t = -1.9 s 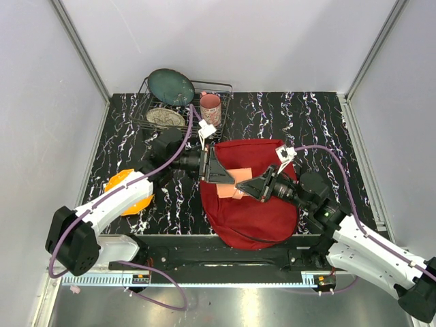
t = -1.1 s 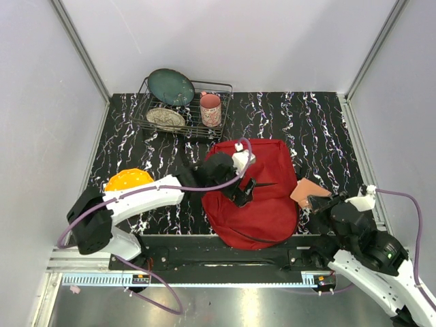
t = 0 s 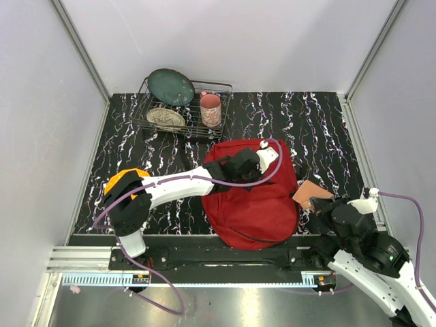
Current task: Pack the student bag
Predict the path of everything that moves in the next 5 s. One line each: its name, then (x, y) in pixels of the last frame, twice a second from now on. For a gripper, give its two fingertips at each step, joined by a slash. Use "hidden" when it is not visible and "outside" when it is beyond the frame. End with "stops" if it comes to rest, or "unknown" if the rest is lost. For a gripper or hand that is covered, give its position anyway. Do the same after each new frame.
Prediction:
salmon pink wallet: (312, 196) (293, 194) (275, 193) (263, 189) (263, 183) hidden (260, 183) hidden hidden hidden hidden
robot's left gripper: (254, 178)/(257, 181) (256, 174)/(256, 174) (253, 177)/(253, 177) (256, 178)/(256, 178) (258, 177)/(258, 177) (250, 171)/(262, 179) (224, 164)/(246, 175) (199, 185)/(221, 192) (202, 205)/(222, 207) (218, 202)/(236, 201) (228, 204)/(239, 200)
robot's right gripper: (313, 199)/(314, 200) (273, 199)/(274, 200) (264, 195)/(265, 196) (266, 188)/(266, 188) (253, 175)/(253, 175) (248, 173)/(252, 178) (268, 183)/(270, 186) (263, 193)/(263, 193) (253, 179)/(253, 179) (257, 184)/(260, 187) (270, 192)/(276, 197)

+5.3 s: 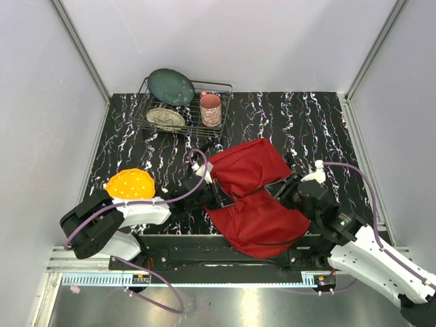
red backpack: (255, 198) (256, 198) (256, 198) (256, 198) (256, 198) (253, 198) (248, 199) (242, 200) (236, 200) stops
robot's left gripper: (234, 202)/(235, 202) (232, 199)/(232, 199) (229, 197)/(229, 197) (229, 197)/(229, 197) (229, 197)/(229, 197) (227, 195)/(227, 195) (219, 195)/(219, 195) (208, 192)/(208, 192) (200, 190)/(200, 190) stops
robot's right gripper: (266, 186)/(272, 190) (238, 182)/(246, 182) (229, 194)/(237, 191) (231, 193)/(238, 190) (236, 189)/(236, 189) (256, 183)/(256, 183) (273, 176)/(273, 176) (278, 176)/(278, 176) (275, 183)/(275, 183) (276, 179)/(289, 187) (265, 182)/(277, 193)

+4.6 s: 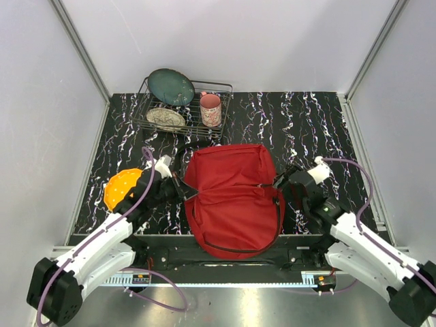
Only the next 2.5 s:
robot's left gripper: (197, 191)/(197, 191) (198, 191)/(198, 191) (198, 191)/(198, 191) (197, 190)/(197, 190) (177, 180)/(196, 177) (152, 175)/(175, 168)
robot's right gripper: (276, 178)/(291, 188) (264, 183)/(275, 193) (266, 184)/(266, 184) (274, 183)/(274, 183) (278, 173)/(295, 183) (306, 160)/(326, 175)

